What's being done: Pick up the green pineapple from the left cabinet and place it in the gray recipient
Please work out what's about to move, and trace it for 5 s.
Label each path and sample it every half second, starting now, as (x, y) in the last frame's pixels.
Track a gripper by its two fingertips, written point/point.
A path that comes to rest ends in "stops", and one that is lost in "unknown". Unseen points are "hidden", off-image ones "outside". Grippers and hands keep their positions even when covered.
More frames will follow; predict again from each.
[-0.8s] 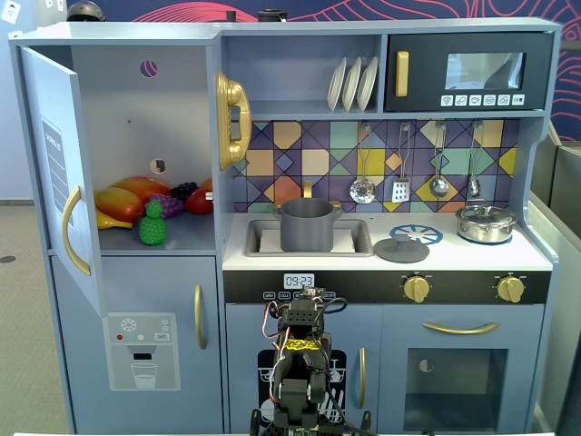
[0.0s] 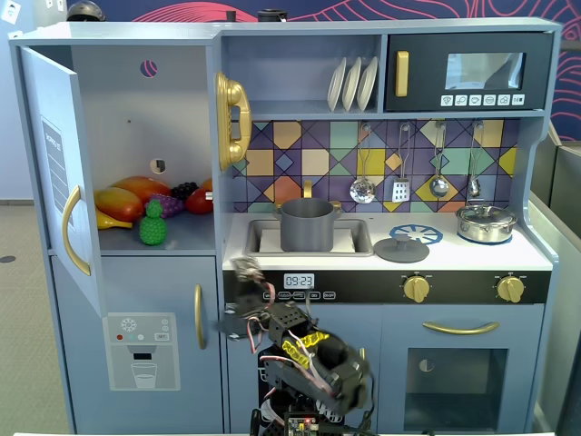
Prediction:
green toy pineapple: (153, 224) (153, 224) (153, 224) (153, 224) (197, 207) (241, 190) (277, 176) hidden hidden (310, 226) (310, 226)
black robot gripper: (216, 326)/(224, 321) (161, 253)/(186, 243) (145, 236)/(175, 224) (134, 233)/(159, 224) (181, 213)/(205, 208) (227, 194)/(251, 192) (269, 181)/(292, 181) (291, 194)/(317, 194) (286, 213)/(308, 212) (291, 294)/(303, 294) (294, 320)/(301, 320)

